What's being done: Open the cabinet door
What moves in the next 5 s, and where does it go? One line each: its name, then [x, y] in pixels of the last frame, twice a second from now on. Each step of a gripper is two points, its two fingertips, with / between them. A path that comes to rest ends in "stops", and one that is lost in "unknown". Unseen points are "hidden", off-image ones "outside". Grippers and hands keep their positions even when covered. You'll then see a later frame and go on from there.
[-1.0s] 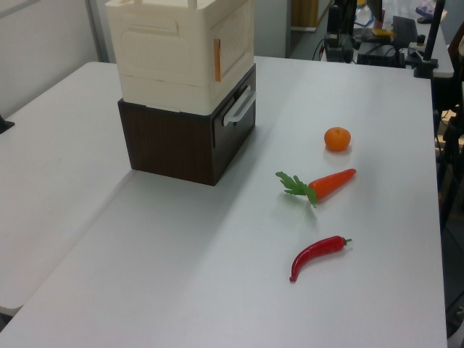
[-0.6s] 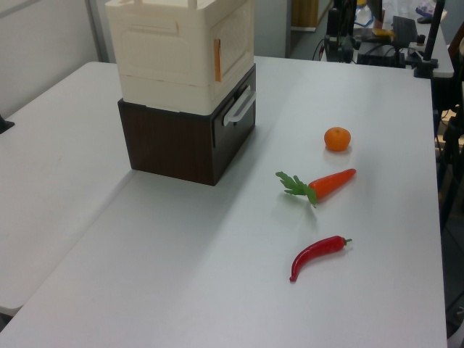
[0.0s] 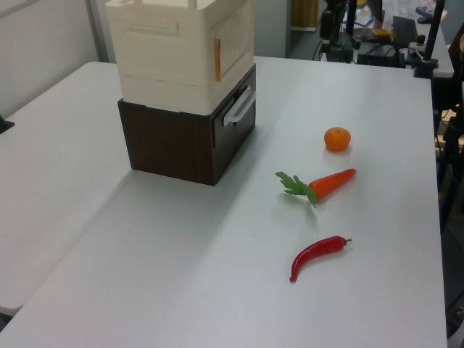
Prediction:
cream cabinet door with orange handle: [232, 44] [232, 44] [232, 44] [232, 44] [232, 44] [232, 44] [233, 44] [243, 45] [255, 46] [262, 45] [267, 44]
gripper: [334, 40]/[325, 53] [288, 51]/[276, 64] [249, 42]/[236, 54] [233, 57]/[220, 70] [227, 58]/[215, 68] [223, 61]/[217, 66] [221, 64]/[219, 66] [244, 66]/[240, 70] [282, 33]/[267, 47] [283, 1]/[266, 13] [261, 23]/[244, 37]

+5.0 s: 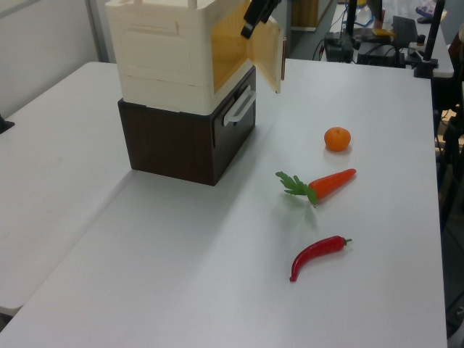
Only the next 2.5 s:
cream cabinet door with orange handle: [265, 44] [285, 38] [296, 31] [298, 25] stops
gripper: [261, 21]/[245, 34] [279, 35]/[263, 51] [299, 46]/[285, 63] [321, 51]/[310, 67] [328, 54]/[316, 70] [335, 56]/[323, 72]

